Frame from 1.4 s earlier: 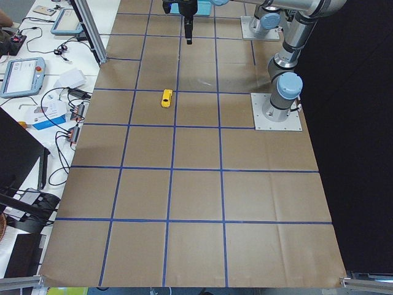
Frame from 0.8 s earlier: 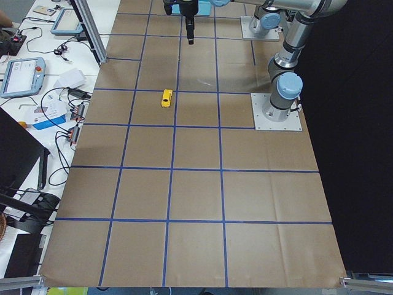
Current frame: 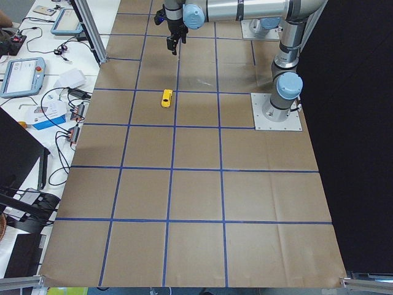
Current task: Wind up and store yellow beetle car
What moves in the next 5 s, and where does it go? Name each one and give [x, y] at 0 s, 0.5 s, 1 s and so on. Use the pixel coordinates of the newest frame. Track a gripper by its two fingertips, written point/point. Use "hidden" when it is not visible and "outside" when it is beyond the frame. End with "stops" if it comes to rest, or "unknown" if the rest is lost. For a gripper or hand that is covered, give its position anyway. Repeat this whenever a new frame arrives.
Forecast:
robot's left gripper: [175, 55]/[184, 44] [168, 70]/[182, 64] [160, 80]/[176, 81] [158, 90]/[173, 91] [159, 94]/[173, 94] [163, 96]/[172, 96] [162, 90]/[170, 90] [163, 88]/[170, 88] [163, 90]/[170, 90] [164, 92]/[171, 93] [163, 95]/[171, 95]

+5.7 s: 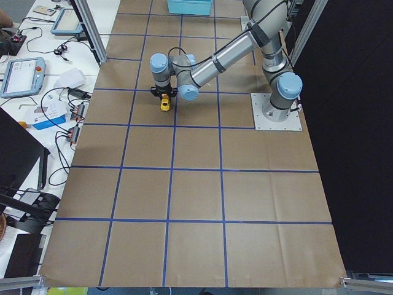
yellow beetle toy car: [165, 102] [165, 104] [166, 106] [166, 108] [165, 110] [165, 112] [165, 113] [166, 114] [166, 116] [167, 109] [168, 96]
robot's left gripper: [163, 99]/[170, 100] [164, 101]/[171, 102] [163, 103]/[171, 103] [163, 103]/[171, 104] [163, 105]/[170, 106] [163, 108]/[171, 109] [163, 109]/[171, 110] [163, 111]/[171, 112] [163, 112]/[171, 113] [162, 113]/[172, 114] [159, 112]/[175, 112]

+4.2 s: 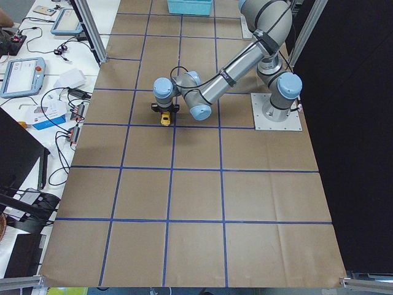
yellow beetle toy car: [166, 116] [167, 103] [169, 90] [170, 77] [172, 57] [172, 40] [173, 25] [173, 18] stops
robot's left gripper: [163, 113]/[171, 113] [160, 113]/[174, 113] [159, 108]/[175, 107] [161, 88]/[176, 83] [166, 69]/[179, 61] [175, 60]/[182, 48] [185, 54]/[187, 42] [184, 53]/[185, 41] [184, 51]/[186, 38] [185, 48]/[187, 35] [185, 48]/[187, 35]
robot's right gripper: outside outside outside outside outside outside outside outside outside outside [190, 2]/outside

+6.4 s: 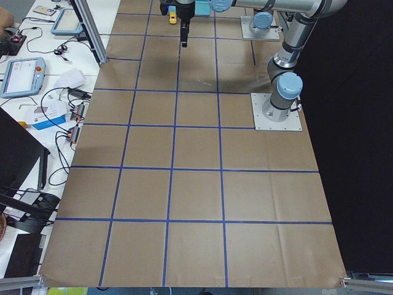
robot's right gripper: [179, 7]/[170, 1] [177, 12]/[166, 10] [179, 13]/[167, 13] [180, 15]/[168, 15] [179, 18]/[169, 18] [176, 18]/[170, 17] [170, 10]/[164, 9] outside outside outside [192, 3]/outside

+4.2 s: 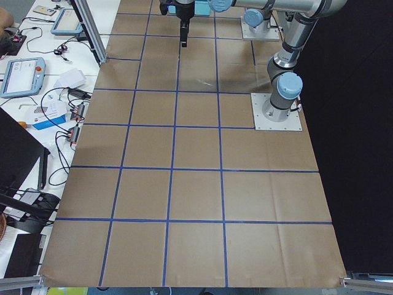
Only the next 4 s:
robot's right gripper: outside outside [192, 5]/[193, 1] [193, 5]/[194, 1] [193, 4]/outside outside outside outside outside

